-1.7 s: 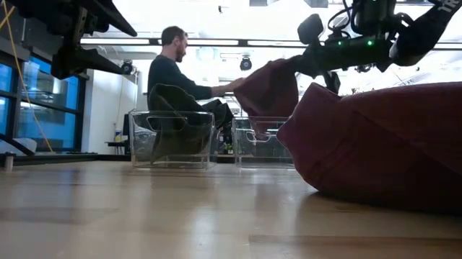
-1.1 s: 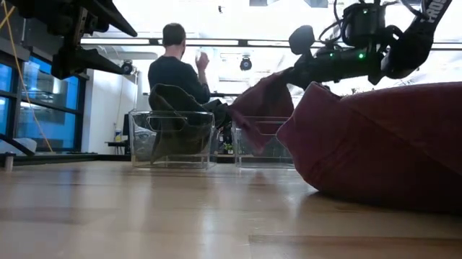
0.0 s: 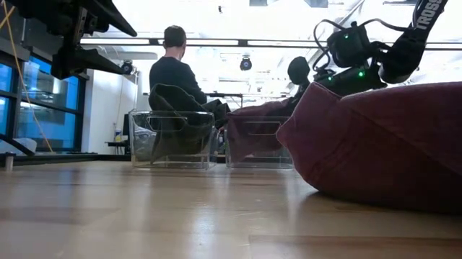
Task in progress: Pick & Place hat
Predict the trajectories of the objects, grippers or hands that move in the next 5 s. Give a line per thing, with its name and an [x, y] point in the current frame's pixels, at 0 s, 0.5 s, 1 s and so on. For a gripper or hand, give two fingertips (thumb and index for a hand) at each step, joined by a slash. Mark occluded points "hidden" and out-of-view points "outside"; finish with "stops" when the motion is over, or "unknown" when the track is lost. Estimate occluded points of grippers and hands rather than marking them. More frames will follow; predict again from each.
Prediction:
hand on the right: outside outside [203, 98]/[210, 101] [206, 96]/[213, 99] [221, 91]/[229, 91] [249, 85]/[259, 78] [250, 91]/[262, 85] [250, 91]/[261, 87] [261, 89]/[273, 76] [262, 84]/[271, 86] outside
robot's left gripper: [125, 70]/[136, 35] [125, 70]/[136, 35] [125, 70]/[136, 35] [125, 70]/[136, 35] [124, 70]/[136, 35] [124, 70]/[136, 35] [124, 70]/[136, 35] [124, 70]/[136, 35] [123, 70]/[135, 35] [128, 70]/[140, 36] [140, 58]/[151, 27]
robot's right gripper: [281, 109]/[281, 109] [281, 115]/[282, 116] [276, 111]/[281, 118] [284, 99]/[293, 109] [286, 82]/[294, 92] [284, 81]/[292, 91] [283, 61]/[288, 71] [293, 34]/[297, 47] [304, 27]/[307, 44] [340, 44]/[345, 63] [359, 104]/[357, 114]

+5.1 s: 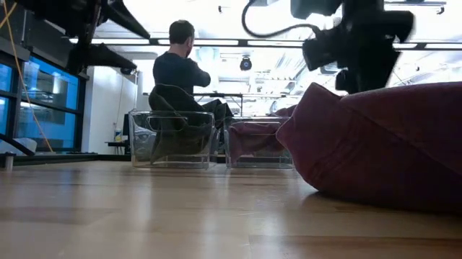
maroon bucket hat: [386, 146] [386, 146] [386, 146] [386, 146] [386, 146] [382, 145] [382, 145] [380, 145] [381, 145] [378, 147] [376, 144]
hand on the right: outside [205, 43]/[212, 35] [207, 40]/[214, 33] [208, 37]/[216, 30] [210, 35]/[217, 28] [212, 79]/[219, 85] [209, 85]/[215, 89] [207, 93]/[214, 95] outside outside outside
hand on the left: outside outside outside outside outside outside outside outside [185, 82]/[191, 85] [192, 85]/[198, 88] [208, 76]/[214, 77]
robot's left gripper: [139, 63]/[150, 35] [139, 80]/[153, 56] stops
robot's right gripper: [368, 119]/[361, 126] [381, 127]/[371, 137] [380, 119]/[389, 132] [420, 156]/[433, 168] [428, 164]/[449, 186] [427, 169]/[448, 193] [436, 175]/[451, 191] [444, 181]/[446, 184] [451, 180]/[451, 180] [438, 165]/[438, 165] [421, 127]/[421, 127]

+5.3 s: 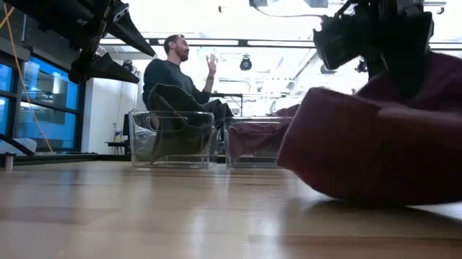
maroon bucket hat: [383, 137] [390, 99] [372, 72] [356, 56] [346, 47] [341, 32] [314, 23] [289, 25] [270, 39] [267, 48] [265, 59]
hand on the left: [207, 56]/[213, 53] [222, 70]/[229, 75] [221, 69]/[227, 70] [213, 63]/[217, 61] [207, 69]/[212, 69] outside outside outside [200, 47]/[212, 45] [191, 41]/[198, 38] [186, 39]/[190, 36]
robot's left gripper: [141, 79]/[155, 54] [141, 79]/[155, 54] [140, 79]/[155, 53] [141, 79]/[155, 52] [140, 79]/[155, 52] [140, 79]/[155, 52] [141, 79]/[153, 53] [146, 71]/[154, 48] [146, 72]/[153, 50] [143, 75]/[147, 53] [142, 76]/[146, 52]
robot's right gripper: [403, 95]/[403, 95] [392, 55]/[392, 55] [378, 20]/[378, 20] [358, 4]/[358, 4] outside outside outside outside [282, 8]/[282, 8] [282, 22]/[282, 22] [284, 29]/[284, 29]

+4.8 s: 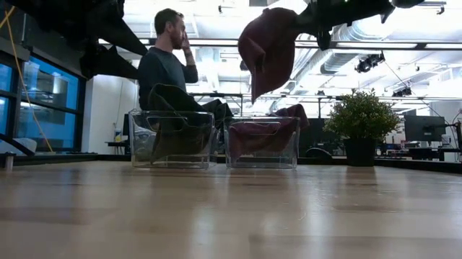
maroon bucket hat: [269, 50] [261, 72] [255, 83] [252, 94] [253, 101] [258, 107] [259, 109] [259, 109] [258, 107] stops
hand on the left: [183, 35]/[185, 31] [191, 45]/[198, 44] [208, 54]/[216, 55] [193, 53]/[199, 53] [177, 49]/[184, 48] [181, 49]/[191, 49] [183, 52]/[194, 54] [186, 55]/[196, 56] [191, 58]/[198, 57] [192, 62]/[197, 63] [191, 67]/[195, 69]
robot's right gripper: [284, 24]/[284, 24] [274, 45]/[274, 45] [271, 56]/[271, 56] [266, 70]/[266, 70] [268, 87]/[268, 87] [279, 102]/[279, 102] [280, 95]/[280, 95] [282, 102]/[282, 102] [278, 95]/[278, 95] [273, 93]/[273, 93] [274, 91]/[274, 91]

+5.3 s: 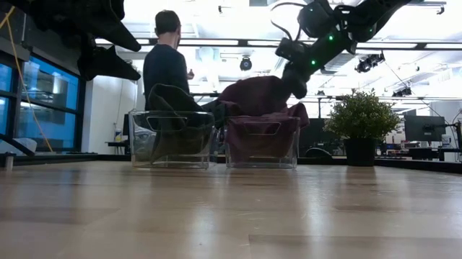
maroon fabric hat: [263, 135] [263, 136] [269, 136] [272, 136] [274, 136] [274, 136] [274, 136] [274, 136] [274, 136] [273, 137] [269, 137]
maroon bucket hat: [254, 106] [256, 114] [260, 116] [265, 115] stops
clear plastic bin: [261, 142] [261, 142] [266, 142] [270, 142] [272, 142] [272, 142] [272, 142] [272, 142] [272, 142] [271, 142] [267, 142]
hand on the right: outside outside outside outside outside [232, 151]/[229, 158] [231, 150]/[228, 157] [231, 151]/[228, 157] [226, 151]/[223, 156] [226, 119]/[229, 123] [211, 45]/[216, 43]
hand on the left: [191, 69]/[193, 73] [202, 65]/[209, 69] [215, 64]/[224, 65] [205, 79]/[210, 72] [218, 82]/[224, 74] [268, 73]/[274, 76] [257, 81]/[264, 80] outside [224, 64]/[232, 71] [221, 55]/[228, 58] [228, 32]/[234, 26]
robot's right gripper: [272, 90]/[272, 90] [267, 108]/[267, 108] [273, 109]/[273, 109] [283, 108]/[283, 108] [285, 112]/[284, 111] [286, 99]/[286, 98] [275, 77]/[276, 77] [259, 84]/[259, 82] [239, 89]/[236, 86] [240, 110]/[237, 101] [236, 112]/[236, 103]

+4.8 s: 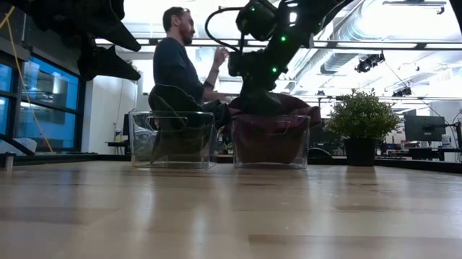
maroon bucket hat: [269, 117] [268, 117] [269, 117] [269, 116] [269, 116] [269, 116] [269, 116] [268, 114] [267, 105] [269, 105] [272, 107]
hand on the right: [227, 95]/[234, 98] [223, 46]/[228, 43] [243, 47]/[249, 42] [241, 45]/[245, 36] [239, 42]/[240, 33] [235, 43]/[238, 41] outside outside outside outside [307, 50]/[313, 45]
hand on the left: [219, 49]/[226, 48] [232, 44]/[238, 40] [238, 65]/[244, 63] [234, 62]/[239, 60] [227, 62]/[230, 60] outside outside outside outside outside outside
robot's right gripper: [240, 116]/[238, 105] [234, 110]/[234, 107] [237, 110]/[237, 109] [237, 78]/[237, 77] [245, 81]/[248, 75] [243, 78]/[246, 74] [245, 101]/[245, 93] [256, 106]/[257, 101] [259, 98]/[259, 97] [258, 72]/[257, 71] [265, 97]/[264, 96]

